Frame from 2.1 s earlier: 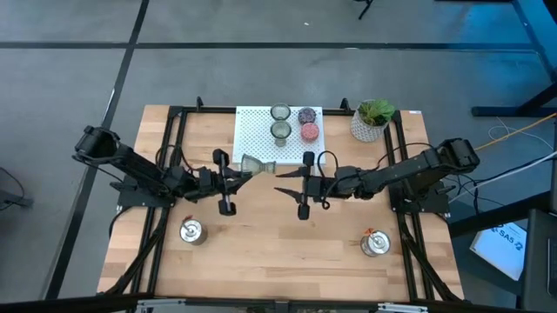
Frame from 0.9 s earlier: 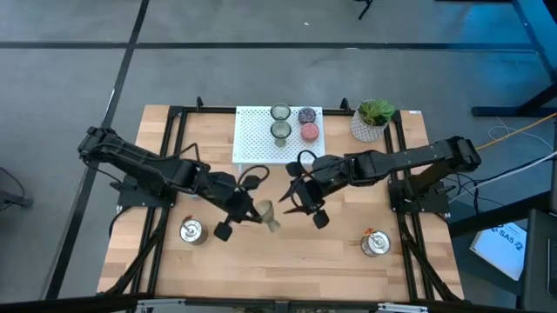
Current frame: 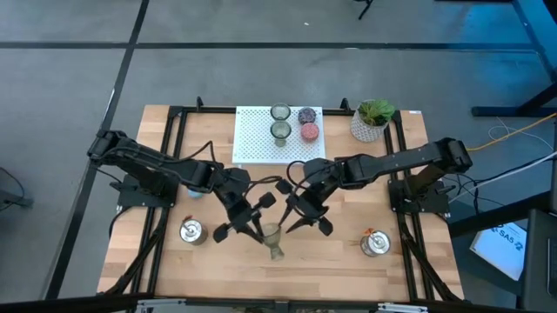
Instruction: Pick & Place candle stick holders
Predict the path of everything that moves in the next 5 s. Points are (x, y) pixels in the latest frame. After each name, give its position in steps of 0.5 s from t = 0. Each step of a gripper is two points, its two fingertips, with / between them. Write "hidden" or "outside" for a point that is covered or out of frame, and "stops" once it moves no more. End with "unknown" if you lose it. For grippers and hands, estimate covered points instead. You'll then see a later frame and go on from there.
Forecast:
green glass candlestick holder: (273, 240) (269, 239) (269, 216) (269, 212) (270, 214) (271, 210) (271, 207) (273, 197) (276, 184) (279, 170) (281, 160)
robot's left gripper: (263, 242)/(261, 243) (261, 239)/(260, 240) (264, 216)/(264, 217) (265, 218)/(265, 219) (265, 220)/(265, 221) (269, 211)/(268, 213) (270, 212)/(269, 214) (271, 205)/(268, 211) (263, 197)/(261, 204) (256, 184)/(256, 191) (252, 177)/(253, 184)
robot's right gripper: (287, 235)/(280, 228) (291, 237)/(285, 232) (284, 210)/(280, 204) (278, 216)/(271, 205) (275, 213)/(270, 203) (273, 212)/(269, 204) (272, 211)/(271, 209) (277, 212)/(276, 210) (284, 210)/(283, 209) (283, 178)/(282, 177) (283, 157)/(283, 156)

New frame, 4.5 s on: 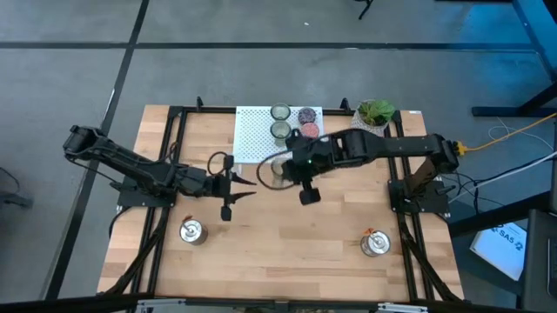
green glass candlestick holder: (279, 170) (281, 160) (283, 149) stops
robot's left gripper: (256, 184)/(256, 191) (252, 177)/(253, 184) stops
robot's right gripper: (283, 178)/(282, 177) (283, 157)/(283, 156) stops

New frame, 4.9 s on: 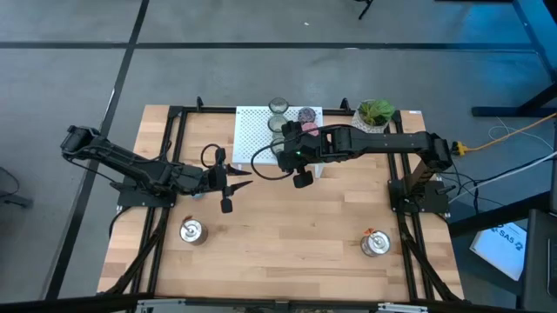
robot's left gripper: (252, 174)/(253, 180) (252, 174)/(253, 180) (252, 174)/(253, 181) (252, 174)/(253, 181) (252, 174)/(253, 181) (252, 174)/(253, 181) (252, 174)/(253, 181) (250, 177)/(251, 183) (231, 179)/(235, 191) (217, 186)/(224, 198) (193, 183)/(201, 195)
robot's right gripper: (281, 157)/(281, 155) (281, 159)/(280, 152) (282, 154)/(281, 146) (286, 158)/(284, 151) (293, 159)/(292, 151) (308, 166)/(307, 162) (325, 170)/(325, 168) (341, 173)/(341, 173) (331, 183)/(331, 183) (321, 199)/(320, 196) (314, 206)/(310, 194)

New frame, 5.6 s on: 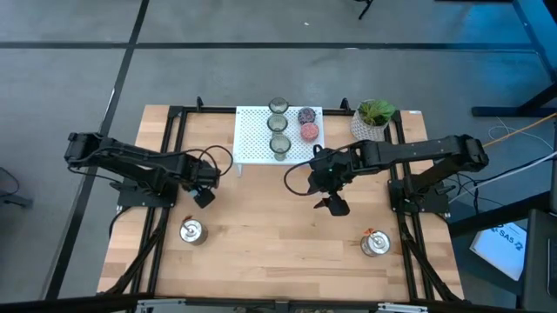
light blue candle tin: (193, 191) (190, 196) (185, 204) (187, 205) (190, 203) hidden hidden hidden hidden hidden hidden
silver metal can: (193, 231) (193, 231) (193, 231) (193, 231) (194, 232) (197, 232) (206, 231) stops
robot's left gripper: (193, 182)/(203, 195) (192, 186)/(202, 199) (194, 196)/(200, 204) (193, 190)/(195, 194) (178, 211)/(178, 211) (187, 215)/(187, 215) (200, 210)/(200, 210) (181, 194)/(181, 194) (183, 191)/(183, 191) (184, 189)/(184, 189) (189, 192)/(189, 192)

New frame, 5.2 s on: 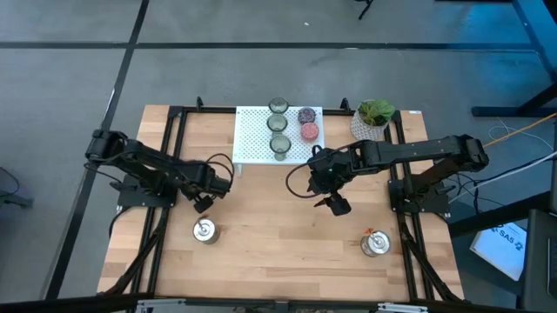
green glass candlestick holder: (279, 147) (284, 146) (291, 147) (291, 147) (291, 147) (291, 147) (291, 146) stops
robot's left gripper: (190, 193)/(190, 193) (213, 201)/(213, 201) (228, 196)/(228, 196) (231, 198)/(231, 198) (237, 199)/(237, 199) (244, 186)/(244, 186) (245, 174)/(245, 174) (244, 167)/(244, 167) (243, 165)/(243, 165) (236, 175)/(236, 175) (219, 190)/(223, 198)
robot's right gripper: (315, 206)/(308, 192) (314, 206)/(308, 192) (314, 206)/(308, 192) (322, 205)/(316, 193) (335, 202)/(332, 196) (329, 194)/(329, 194) (325, 201)/(325, 201) (322, 206)/(322, 206) stops

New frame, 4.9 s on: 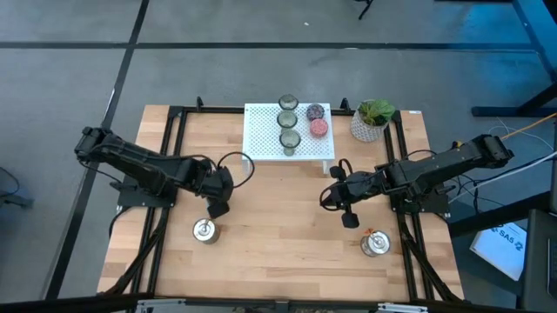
light blue candle tin: hidden hidden (219, 199) (221, 201) (224, 206) (232, 210) (251, 213) (268, 218) (272, 224) (272, 230) (272, 230)
robot's left gripper: (220, 189)/(222, 195) (217, 188)/(225, 203) (217, 188)/(226, 204) (218, 189)/(225, 206) (222, 198)/(226, 213) (231, 204)/(234, 220) (256, 204)/(257, 220) (273, 210)/(272, 227) (275, 217)/(274, 234) (278, 222)/(274, 240) (279, 218)/(276, 239)
robot's right gripper: (321, 205)/(321, 205) (321, 205)/(321, 205) (321, 205)/(321, 205) (321, 206)/(321, 206) (321, 206)/(321, 206) (318, 206)/(318, 205) (312, 213)/(309, 203) (292, 227)/(286, 213) (279, 230)/(271, 218) stops

